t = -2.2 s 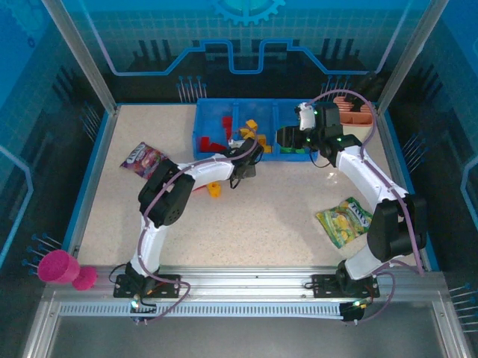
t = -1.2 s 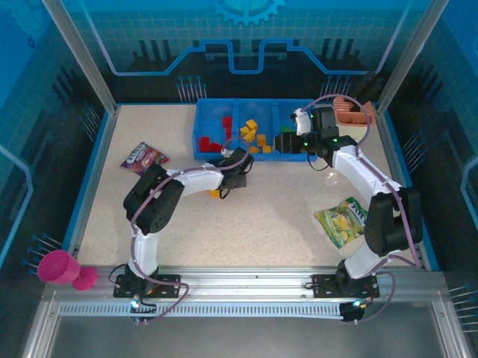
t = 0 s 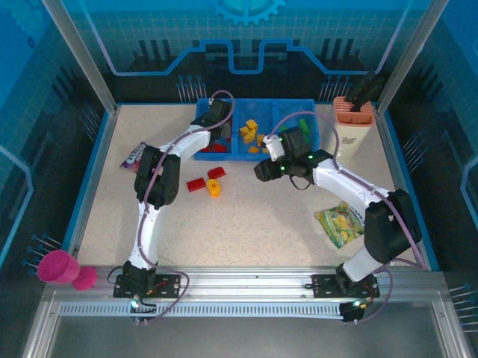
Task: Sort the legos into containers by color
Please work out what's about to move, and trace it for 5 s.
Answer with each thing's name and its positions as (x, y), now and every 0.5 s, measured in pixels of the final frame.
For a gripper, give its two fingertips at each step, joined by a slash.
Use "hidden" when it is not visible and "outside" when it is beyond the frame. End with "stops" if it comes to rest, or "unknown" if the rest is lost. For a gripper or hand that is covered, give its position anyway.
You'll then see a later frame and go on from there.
yellow lego piece: (214, 188) (214, 188) hidden (214, 188) hidden hidden hidden hidden hidden (249, 124) (249, 124)
robot's left gripper: (213, 125)/(221, 126) (203, 113)/(220, 116) (146, 114)/(173, 115) (136, 143)/(166, 147) (137, 141)/(167, 146) (140, 145)/(170, 149) (140, 145)/(172, 150) (149, 147)/(179, 153) (164, 162)/(191, 164) (173, 185)/(197, 179) (183, 188)/(206, 181)
robot's right gripper: (257, 171)/(269, 164) (229, 196)/(241, 186) (205, 200)/(219, 189) (205, 195)/(220, 185) (215, 191)/(224, 185) (230, 179)/(237, 174) (252, 133)/(259, 130) (254, 128)/(262, 125) (251, 127)/(262, 124) (252, 125)/(266, 120) (259, 140)/(274, 135)

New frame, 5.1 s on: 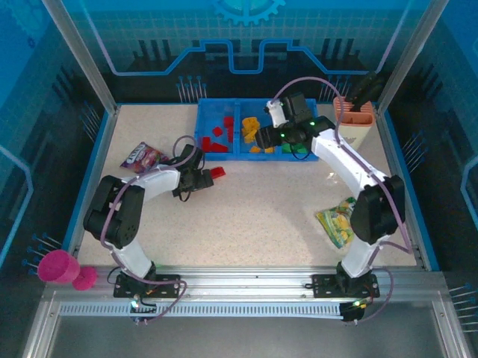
robot's left gripper: (183, 189)/(205, 182) (183, 188)/(202, 183) (184, 188)/(199, 184) (192, 150)/(208, 147) (210, 125)/(224, 122) (206, 120)/(221, 116) (206, 118)/(223, 115) (200, 121)/(217, 121) (195, 168)/(212, 175) (202, 168)/(218, 175) (209, 164)/(225, 174)
robot's right gripper: (259, 139)/(274, 134) (263, 144)/(279, 139) (264, 150)/(280, 145) (267, 159)/(283, 154) (272, 163)/(288, 159) (267, 173)/(283, 168) (261, 177)/(277, 171) (259, 178)/(275, 172) (258, 171)/(273, 164) stops

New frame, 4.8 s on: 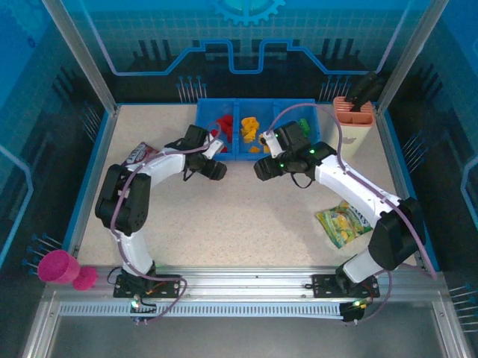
robot's left gripper: (206, 164)/(222, 172) (208, 166)/(224, 176) (211, 169)/(222, 177) (216, 173)/(221, 177) (214, 181)/(220, 186) (211, 119)/(219, 122) (209, 112)/(216, 114) (211, 108)/(218, 110) (205, 113)/(218, 116) (169, 155)/(190, 158) (152, 169)/(176, 168)
robot's right gripper: (259, 170)/(275, 162) (258, 171)/(276, 163) (260, 170)/(277, 162) (260, 173)/(277, 165) (271, 173)/(290, 165) (276, 175)/(296, 168) (281, 171)/(301, 165) (280, 168)/(301, 162) (281, 166)/(302, 160) (282, 164)/(306, 157) (284, 163)/(310, 155)

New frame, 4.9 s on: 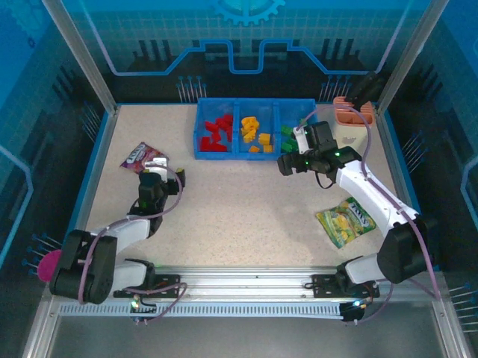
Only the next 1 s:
robot's right gripper: (284, 163)/(309, 155) (290, 161)/(317, 153) (312, 177)/(339, 172)

